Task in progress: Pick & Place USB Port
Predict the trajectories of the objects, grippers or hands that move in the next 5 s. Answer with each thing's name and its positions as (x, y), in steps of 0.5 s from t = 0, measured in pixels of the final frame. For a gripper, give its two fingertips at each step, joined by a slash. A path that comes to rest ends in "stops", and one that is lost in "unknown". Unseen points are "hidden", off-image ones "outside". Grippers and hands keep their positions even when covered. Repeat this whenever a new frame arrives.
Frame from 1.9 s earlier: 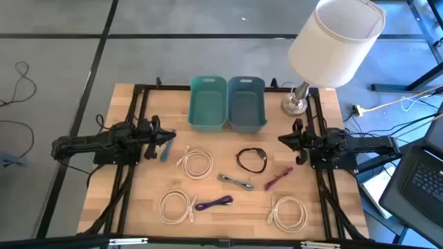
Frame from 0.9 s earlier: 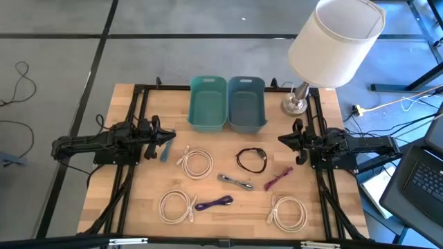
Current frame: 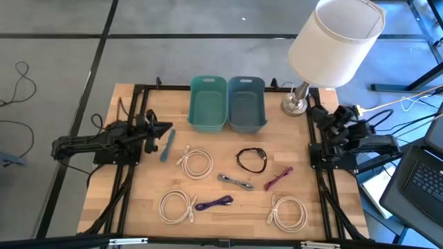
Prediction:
robot's left gripper: (172, 123)/(172, 123) (164, 114)/(164, 114) (169, 118)/(169, 119) (171, 120)/(171, 120) (170, 120)/(171, 120) (171, 120)/(171, 121) (171, 120)/(171, 121) (172, 122)/(172, 122) stops
robot's right gripper: (314, 108)/(313, 107) (266, 121)/(266, 120) (259, 147)/(260, 146) (255, 161)/(256, 156) (254, 150)/(256, 142) (256, 152)/(257, 147) (255, 152)/(256, 147) (255, 167)/(257, 164) (246, 178)/(248, 174) (246, 179)/(249, 170) (250, 172)/(252, 166)

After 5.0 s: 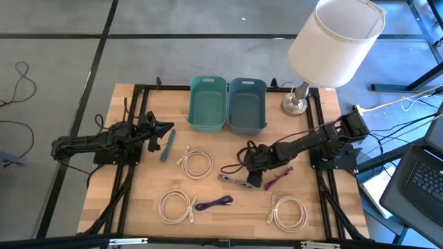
black coiled cable: (251, 160) (254, 152) (251, 124) (244, 102) (242, 101) (245, 107) (245, 111) (244, 116) stops
robot's right gripper: (250, 172)/(252, 166) (251, 169)/(251, 169) (246, 131)/(246, 131) (230, 109)/(230, 109) (233, 110)/(233, 110) (234, 113)/(234, 113) (234, 115)/(234, 115) (234, 112)/(238, 110) (240, 107)/(241, 104) (247, 130)/(247, 128) (252, 152)/(253, 150)

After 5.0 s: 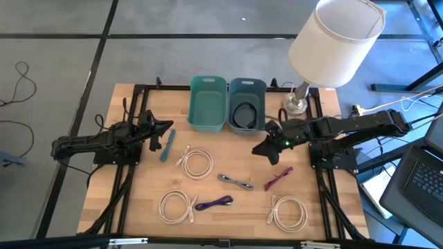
white coiled cable: (288, 214) (288, 214) (288, 214) (288, 214) (288, 214) (288, 214) (289, 213) (284, 210) (270, 180) (254, 145) (238, 109)
robot's right gripper: (252, 152)/(253, 150) (254, 143)/(256, 139) (265, 160)/(267, 156) (284, 181)/(286, 179) (285, 193)/(289, 187) (294, 207)/(298, 200) (295, 206)/(298, 200) (294, 202)/(294, 201) (266, 166)/(266, 165) (243, 127)/(244, 127) (248, 101)/(248, 101)

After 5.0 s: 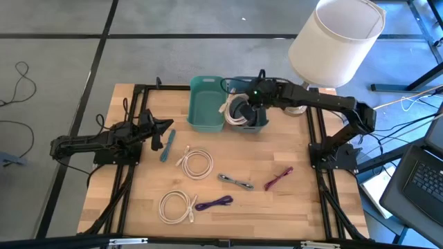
white coiled cable: (238, 109) (243, 110) (247, 110) stops
robot's left gripper: (173, 121)/(173, 121) (173, 121)/(173, 121) (173, 121)/(173, 121) (173, 121)/(173, 121) (173, 121)/(173, 121) (173, 121)/(173, 121) (173, 121)/(173, 121) (173, 121)/(173, 121) (174, 122)/(174, 122) (173, 144)/(173, 145) (175, 170)/(175, 170)
robot's right gripper: (248, 101)/(248, 101) (254, 103)/(255, 102) (257, 102)/(257, 101) (255, 102)/(257, 99) (253, 102)/(257, 97) (253, 102)/(255, 100) (253, 103)/(254, 101) (251, 105)/(252, 103) (247, 169)/(247, 168) (249, 178)/(249, 176) (251, 183)/(252, 181)

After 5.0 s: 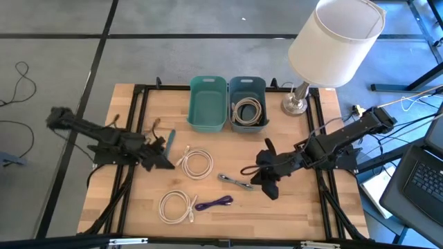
white coiled cable: (197, 163) (197, 163) (197, 163) (196, 163) (196, 164) (194, 165) (195, 161) (203, 158) (210, 156) (218, 146) (224, 142)
robot's left gripper: (175, 170)/(175, 170) (191, 174)/(192, 176) (185, 160)/(190, 164) (180, 156)/(186, 161) (181, 156)/(187, 160) (184, 158)/(186, 160) (189, 149)/(189, 151) (203, 144)/(203, 146) (212, 142)/(212, 144) (221, 133)/(220, 135) (227, 131)/(227, 133)
robot's right gripper: (251, 183)/(252, 181) (251, 181)/(251, 179) (251, 180)/(251, 178) (251, 179)/(251, 176) (251, 179)/(251, 176) (251, 179)/(251, 176) (251, 179)/(252, 177) (240, 176)/(240, 174) (234, 171)/(233, 162) (230, 169)/(228, 158) (225, 166)/(223, 155)

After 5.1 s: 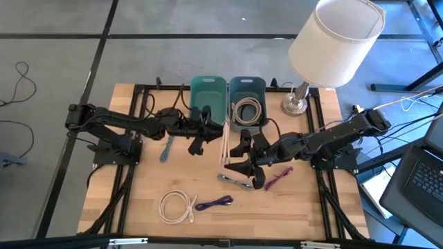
white coiled cable: (226, 142) (243, 134) (260, 127) (262, 118) (249, 107) stops
robot's left gripper: (227, 130)/(227, 132) (227, 131)/(226, 133) (227, 130)/(225, 140) (226, 137)/(221, 147) (211, 136)/(206, 146) (211, 129)/(208, 140) (211, 126)/(208, 137) (211, 128)/(208, 139) (174, 159)/(172, 167) (165, 176)/(163, 185) (174, 189)/(171, 199)
robot's right gripper: (224, 166)/(222, 155) (211, 158)/(211, 156) (251, 145)/(251, 144) (252, 132)/(252, 131) (242, 115)/(242, 115) (237, 109)/(237, 109) (238, 113)/(238, 113) (236, 102)/(239, 99) (245, 131)/(244, 127) (243, 136)/(242, 132) (243, 136)/(242, 133)

